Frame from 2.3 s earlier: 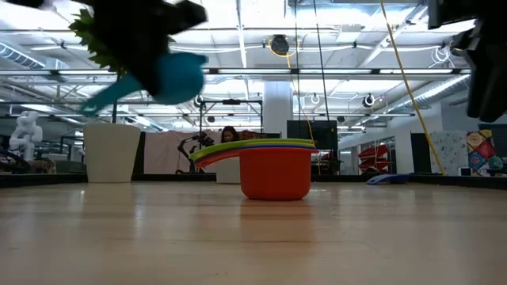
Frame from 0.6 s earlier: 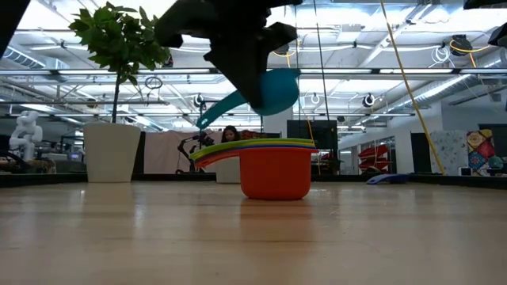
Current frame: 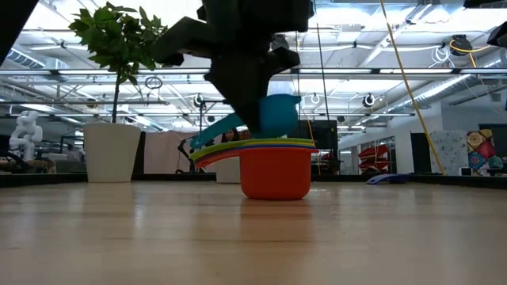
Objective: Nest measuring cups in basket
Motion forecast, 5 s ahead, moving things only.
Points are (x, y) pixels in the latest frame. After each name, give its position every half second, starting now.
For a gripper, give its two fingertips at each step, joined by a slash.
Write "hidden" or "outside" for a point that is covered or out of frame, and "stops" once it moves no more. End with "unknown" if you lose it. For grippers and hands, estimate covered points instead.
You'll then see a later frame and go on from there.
teal measuring cup: (264, 118) (265, 122) (265, 130) (263, 148) stops
orange measuring cup: hidden hidden hidden hidden hidden hidden hidden hidden hidden (355, 54) (279, 81)
robot's left gripper: (257, 129)/(256, 130) (260, 129)/(253, 130) (261, 129)/(255, 130) (264, 129)/(251, 132) (247, 70)/(237, 69) (212, 33)/(202, 29) (186, 10)/(174, 4) (160, 10)/(147, 3) outside outside outside
robot's right gripper: outside outside outside outside outside outside outside outside outside (326, 77)/(326, 77) (284, 99)/(284, 99)

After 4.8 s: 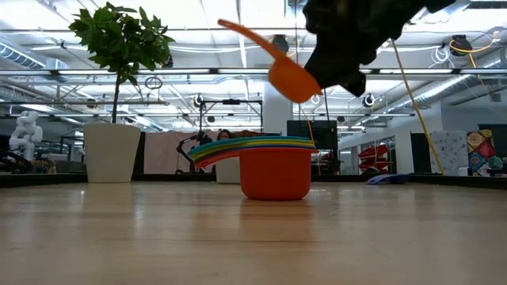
orange measuring cup: (284, 72) (268, 98) (270, 116) (263, 140) (261, 145) stops
robot's left gripper: outside outside outside outside outside (136, 23)/(114, 14) (221, 55)/(206, 40) (219, 122)/(207, 139) (230, 130)/(227, 144) (218, 151)/(209, 167) (208, 163)/(197, 182)
robot's right gripper: (294, 91)/(294, 91) (276, 112)/(276, 112) (283, 131)/(283, 131) (279, 127)/(283, 131) (274, 123)/(280, 129) (269, 22)/(270, 33) (315, 34)/(315, 41) (342, 23)/(341, 31) (355, 51)/(353, 57) (355, 40)/(352, 47) (354, 40)/(352, 47)

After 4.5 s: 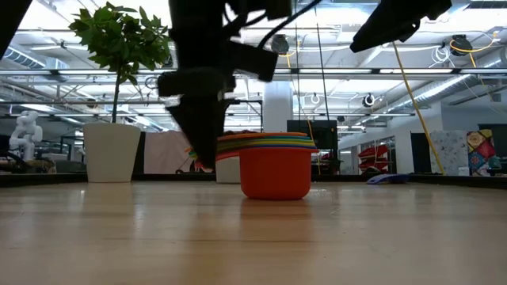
robot's left gripper: (218, 151)/(209, 167) (208, 163)/(197, 182) (207, 161)/(198, 175) (204, 161)/(196, 168) (199, 155)/(184, 167) (180, 99)/(170, 104) (185, 20)/outside outside outside outside outside
robot's right gripper: (355, 40)/(352, 47) (354, 40)/(352, 47) (356, 69)/(355, 72) (363, 109)/(364, 110) (358, 102)/(359, 102) (354, 125)/(357, 122) (361, 143)/(367, 141) (356, 136)/(358, 133) (383, 160)/(379, 153) (398, 171)/(394, 164) (411, 184)/(407, 176)

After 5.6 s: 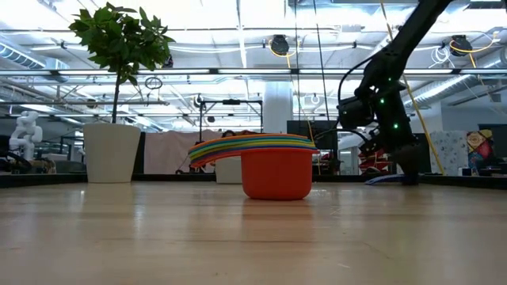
purple measuring cup: (395, 179) (386, 169) (345, 93) (300, 68) (275, 68) (262, 84) (258, 97) (260, 108) (256, 118) (256, 128) (257, 137)
robot's right gripper: (413, 184)/(413, 184) (396, 172)/(396, 172) (355, 102)/(355, 102) (315, 73)/(315, 73) (272, 82)/(272, 82) (265, 96)/(265, 96) (267, 106)/(267, 106) (283, 132)/(283, 133) (265, 125)/(266, 127) (262, 116)/(263, 123) (275, 13)/(275, 29)

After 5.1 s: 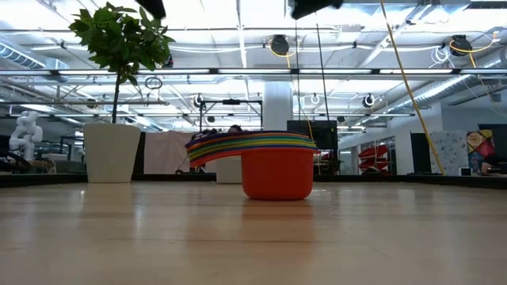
robot's left gripper: (161, 17)/outside (195, 52)/(186, 33) (212, 84)/(203, 72) (223, 102)/(214, 89) (224, 113)/(219, 104) (224, 137)/(216, 131) (224, 153)/(214, 153) (219, 155)/(215, 154) (221, 154)/(215, 152) (221, 154)/(213, 152) (223, 156)/(217, 156)
robot's right gripper: (292, 3)/(291, 19) (373, 32)/(366, 39) (429, 65)/(420, 75) (434, 60)/(424, 72) (433, 58)/(423, 70) (436, 58)/(424, 70) (438, 57)/(426, 69) (438, 56)/(427, 69) (446, 53)/(433, 67) stops

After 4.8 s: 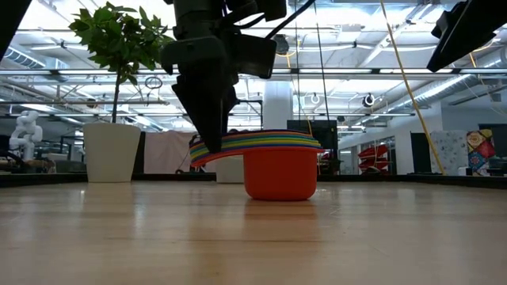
teal measuring cup: (266, 149) (266, 149) (268, 149) (266, 146) (258, 133) (248, 109) (253, 77) (251, 84) (253, 103) (257, 110) (256, 120)
orange measuring cup: (265, 144) (265, 144) (267, 144) (265, 142) (257, 129) (247, 106) (252, 75) (250, 82) (253, 101) (256, 107) (255, 117)
purple measuring cup: (261, 138) (261, 138) (262, 138) (261, 135) (253, 124) (245, 102) (250, 71) (248, 79) (250, 98) (253, 104) (253, 114)
red measuring cup: (274, 171) (274, 171) (276, 171) (273, 168) (264, 151) (253, 122) (257, 87) (255, 92) (257, 112) (261, 118) (260, 128)
blue measuring cup: (271, 163) (271, 163) (273, 163) (270, 160) (262, 145) (252, 118) (256, 84) (253, 90) (256, 110) (259, 116) (258, 126)
yellow measuring cup: (269, 158) (269, 158) (271, 158) (268, 155) (260, 141) (250, 114) (254, 82) (252, 88) (255, 107) (258, 114) (257, 124)
green measuring cup: (268, 154) (268, 154) (269, 154) (267, 151) (258, 137) (249, 112) (253, 79) (252, 86) (254, 105) (257, 111) (257, 121)
robot's left gripper: (221, 153)/(214, 153) (223, 157)/(215, 156) (227, 156)/(222, 156) (226, 156)/(223, 156) (220, 149)/(216, 149) (222, 109)/(222, 109) (228, 88)/(227, 89) (229, 92)/(228, 93) (236, 106)/(234, 107) (242, 112)/(241, 113) (241, 123)/(240, 125)
robot's right gripper: (446, 53)/(433, 67) (446, 53)/(433, 67) (451, 53)/(438, 68) (453, 51)/(439, 67) (452, 52)/(438, 67) (444, 45)/(432, 61) (443, 40)/(429, 57) (441, 37)/(427, 55) (436, 38)/(424, 55) (433, 32)/(422, 52) (442, 31)/(429, 52)

